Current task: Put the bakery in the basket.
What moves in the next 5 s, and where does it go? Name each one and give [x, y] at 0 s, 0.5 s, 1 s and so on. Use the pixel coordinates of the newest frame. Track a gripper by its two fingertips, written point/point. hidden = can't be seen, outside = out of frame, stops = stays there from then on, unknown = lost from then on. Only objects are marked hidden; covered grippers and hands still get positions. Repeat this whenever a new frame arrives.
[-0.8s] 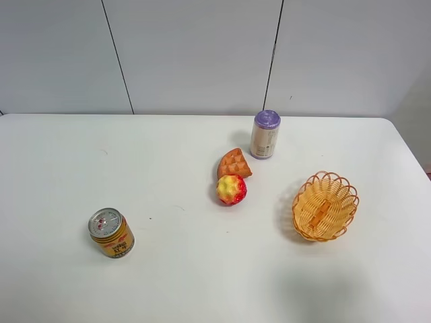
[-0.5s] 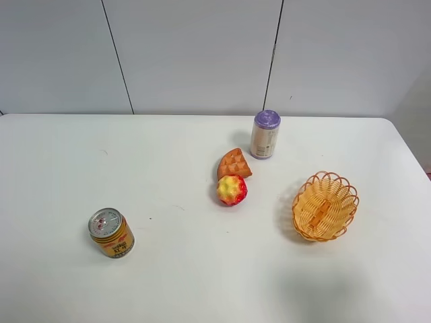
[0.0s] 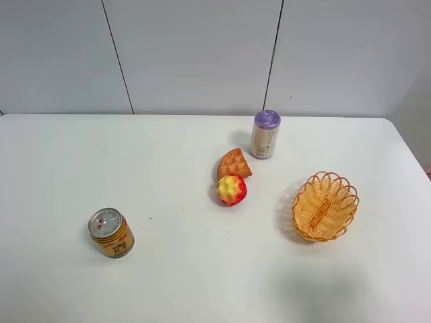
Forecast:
brown waffle wedge: [234, 165] [234, 165] [234, 165] [234, 165] [234, 165] [234, 165] [231, 168] [230, 165] [233, 149] [256, 113] [323, 144]
black robot gripper: outside outside [278, 129]/[329, 137] [247, 137]/[294, 143] [219, 149]/[261, 153] [215, 156]/[255, 161] [206, 165]/[246, 168] [211, 165]/[244, 164] [218, 150]/[248, 147] [238, 114]/[273, 110] [309, 149]/[331, 132]

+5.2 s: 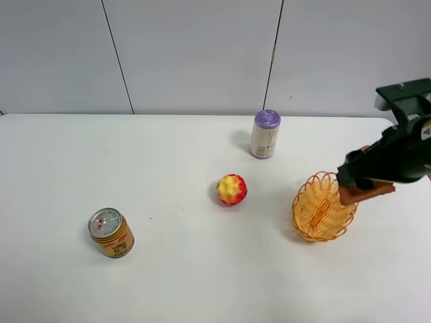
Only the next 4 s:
brown waffle wedge: [364, 179] [358, 192] [335, 200] [327, 204] stops
black robot gripper: [356, 188]/[364, 161] [350, 204]/[353, 176] [326, 208]/[330, 182] [318, 205]/[321, 180] [323, 188]/[318, 159] outside outside outside outside

